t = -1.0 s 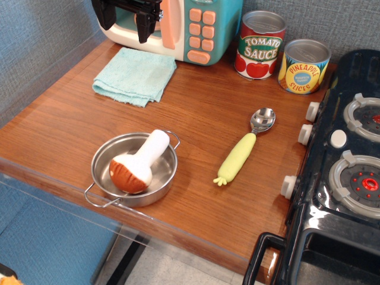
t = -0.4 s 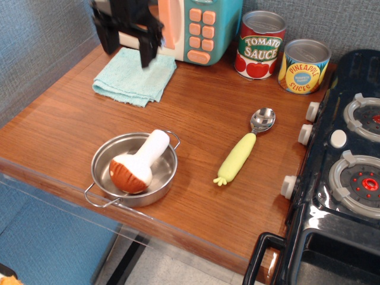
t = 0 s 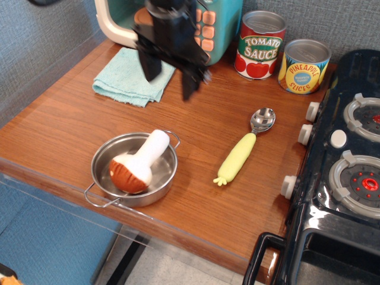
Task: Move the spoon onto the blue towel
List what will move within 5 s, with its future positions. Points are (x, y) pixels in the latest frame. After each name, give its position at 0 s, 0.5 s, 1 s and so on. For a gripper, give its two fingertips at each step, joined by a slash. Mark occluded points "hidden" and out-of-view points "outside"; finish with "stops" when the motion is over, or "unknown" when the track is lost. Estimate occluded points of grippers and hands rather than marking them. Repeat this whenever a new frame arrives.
spoon with yellow-green handle: (245, 147) (246, 146) (246, 146) (259, 149) (259, 148) (257, 148) (259, 145) (237, 77) (199, 37) (127, 42) (100, 48)
black robot gripper: (150, 81)/(186, 99) (167, 122)/(204, 142) (184, 164)/(222, 185) (196, 174)/(235, 197) (191, 171)/(227, 193) (200, 180)/(217, 190) (202, 177)/(214, 182) (191, 99)/(203, 102) (159, 49)/(170, 52) (87, 54)/(99, 56) (61, 60)/(72, 62)

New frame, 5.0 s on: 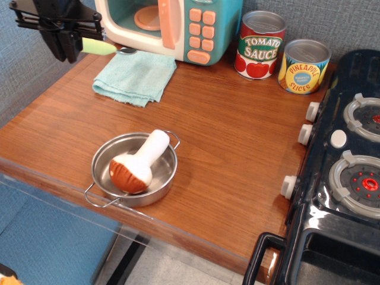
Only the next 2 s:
spoon with yellow-green handle: (100, 48) (110, 56) (101, 75) (94, 90) (92, 93)
black robot gripper: (61, 60)/(72, 62) (75, 68)/(85, 70) (68, 93)/(79, 95) (52, 105)/(84, 109) (52, 104)/(96, 110)

